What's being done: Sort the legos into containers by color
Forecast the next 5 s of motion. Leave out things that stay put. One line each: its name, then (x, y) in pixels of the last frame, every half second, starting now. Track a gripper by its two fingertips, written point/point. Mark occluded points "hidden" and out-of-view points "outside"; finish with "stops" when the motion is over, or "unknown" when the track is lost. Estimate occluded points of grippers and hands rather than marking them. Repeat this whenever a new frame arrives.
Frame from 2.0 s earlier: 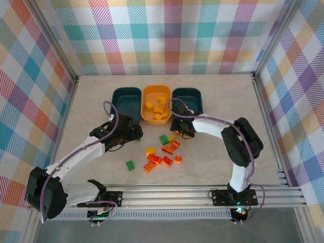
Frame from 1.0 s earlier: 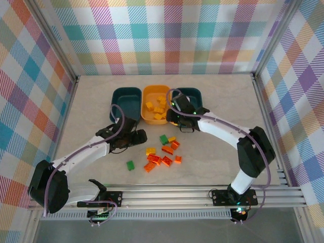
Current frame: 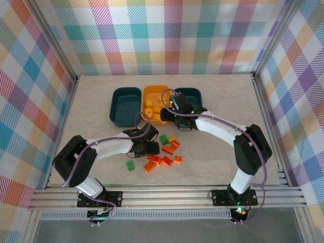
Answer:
robot's left gripper: (144, 153)/(156, 151) (149, 144)/(156, 144) (146, 105)/(153, 103) (151, 105)/(164, 103) (139, 112)/(153, 108) (132, 123)/(147, 120) (132, 125)/(147, 122) (132, 126)/(146, 122) (129, 129)/(144, 125) (123, 133)/(138, 129) (120, 142)/(135, 137)
robot's right gripper: (163, 114)/(176, 114) (172, 125)/(184, 124) (174, 127)/(187, 126) (174, 132)/(185, 131) (169, 141)/(178, 139) (170, 141)/(178, 138) (172, 137)/(181, 135) (171, 136)/(180, 133) (171, 136)/(180, 134) (170, 127)/(176, 125) (152, 112)/(162, 109)

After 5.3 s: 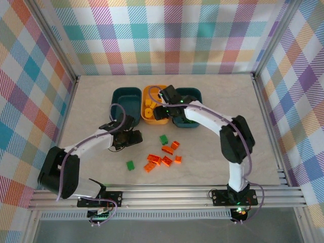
green lego brick: (164, 139) (164, 139) (164, 139) (164, 139) (164, 139) (164, 139) (164, 139) (165, 139) (165, 138) hidden (181, 102)
robot's left gripper: (123, 144)/(138, 139) (131, 138)/(140, 136) (134, 135)/(139, 134) (142, 122)/(147, 121) (180, 107)/(185, 107) (176, 107)/(189, 107) (118, 133)/(134, 126) (110, 149)/(126, 141) (115, 145)/(130, 139) (125, 139)/(140, 136) (130, 140)/(145, 137)
robot's right gripper: (157, 114)/(168, 111) (170, 130)/(181, 127) (170, 129)/(181, 126) (177, 125)/(188, 124) (203, 121)/(214, 125) (192, 123)/(204, 125) (160, 136)/(172, 132) (161, 137)/(167, 135) (161, 130)/(166, 128) (184, 105)/(189, 105) (184, 104)/(194, 105)

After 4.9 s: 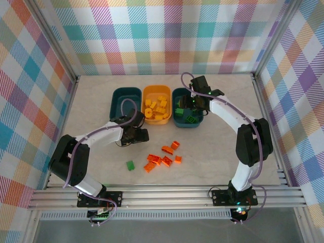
green lego brick: hidden hidden (138, 136) hidden hidden (188, 111) stops
robot's left gripper: (130, 141)/(145, 138) (134, 133)/(146, 132) (136, 136)/(143, 135) (150, 122)/(155, 121) (183, 106)/(192, 106) (161, 126)/(177, 129) (159, 150)/(175, 155) (162, 149)/(172, 153) (160, 142)/(169, 146) (126, 113)/(135, 110) (118, 110)/(134, 102)
robot's right gripper: (183, 104)/(193, 105) (188, 113)/(199, 115) (181, 126)/(191, 127) (192, 124)/(203, 126) (201, 129)/(212, 131) (201, 131)/(212, 134) (199, 131)/(211, 134) (198, 132)/(210, 135) (197, 132)/(208, 135) (184, 135)/(195, 136) (171, 142)/(183, 142)

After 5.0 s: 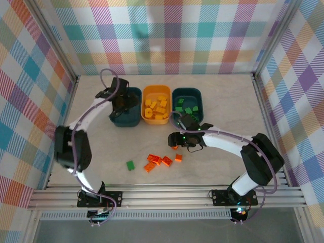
green lego brick: (130, 165) (130, 165) (130, 166) (129, 167) (129, 168) hidden hidden (181, 117) stops
small orange lego brick: (175, 145) (172, 146) (170, 146) (168, 146) (168, 146) (168, 146) (168, 146) (168, 146) (168, 146) (168, 146) hidden
robot's left gripper: (118, 110)/(133, 102) (111, 149)/(127, 141) (116, 158)/(131, 150) (124, 169)/(135, 165) (125, 168)/(130, 166) (152, 128)/(156, 127) (183, 104)/(187, 104) (165, 115)/(180, 115) (126, 143)/(143, 138) (113, 153)/(130, 145) (110, 150)/(125, 139)
robot's right gripper: (171, 142)/(183, 142) (165, 145)/(176, 144) (164, 143)/(171, 142) (166, 140)/(176, 138) (174, 134)/(185, 133) (195, 131)/(206, 132) (204, 132)/(216, 135) (201, 134)/(212, 137) (170, 144)/(182, 141) (163, 148)/(172, 144) (163, 141)/(167, 139)

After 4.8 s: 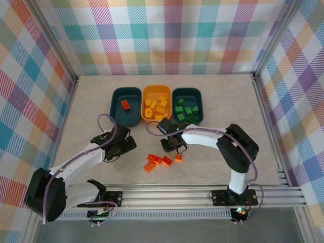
small orange lego brick: hidden hidden (130, 118) (126, 118) (126, 118) (126, 118) (126, 118) (126, 118) (126, 118) (124, 119) (123, 119)
long orange lego brick: (154, 159) (154, 159) (154, 159) (154, 159) (154, 159) (154, 159) (154, 157) (146, 140) (134, 116) hidden (133, 115)
robot's left gripper: (114, 152)/(130, 144) (104, 153)/(116, 139) (107, 157)/(118, 143) (117, 155)/(129, 143) (119, 158)/(131, 144) (117, 154)/(128, 140) (116, 154)/(128, 140) (111, 151)/(121, 136) (103, 157)/(112, 140) (106, 155)/(115, 140) (133, 147)/(148, 144)
robot's right gripper: (167, 147)/(171, 145) (142, 118)/(147, 116) (128, 115)/(136, 112) (142, 119)/(151, 115) (153, 161)/(161, 153) (153, 164)/(159, 156) (155, 160)/(159, 155) (152, 148)/(155, 144) (134, 118)/(138, 115) (127, 113)/(135, 108) (154, 118)/(164, 114)

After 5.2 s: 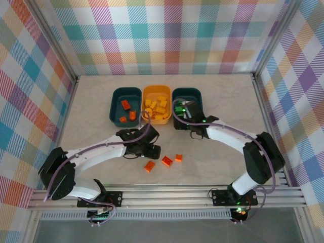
orange lego brick: (149, 166) (149, 166) (149, 166) hidden (129, 109) (132, 108) (133, 107) (134, 105) (135, 104) (135, 104) hidden
robot's left gripper: (140, 150)/(155, 153) (144, 162)/(156, 168) (146, 163)/(151, 166) (137, 129)/(142, 129) (126, 110)/(130, 107) (124, 109)/(133, 102) (115, 126)/(127, 116) (107, 143)/(120, 131) (106, 143)/(119, 132) (102, 159)/(113, 144) (106, 162)/(116, 147)
robot's right gripper: (177, 121)/(187, 120) (193, 122)/(203, 125) (191, 123)/(201, 125) (189, 124)/(199, 126) (186, 124)/(195, 126) (175, 134)/(185, 134) (159, 157)/(168, 149) (163, 165)/(168, 159) (161, 159)/(164, 155) (137, 125)/(140, 123) (127, 110)/(134, 106)

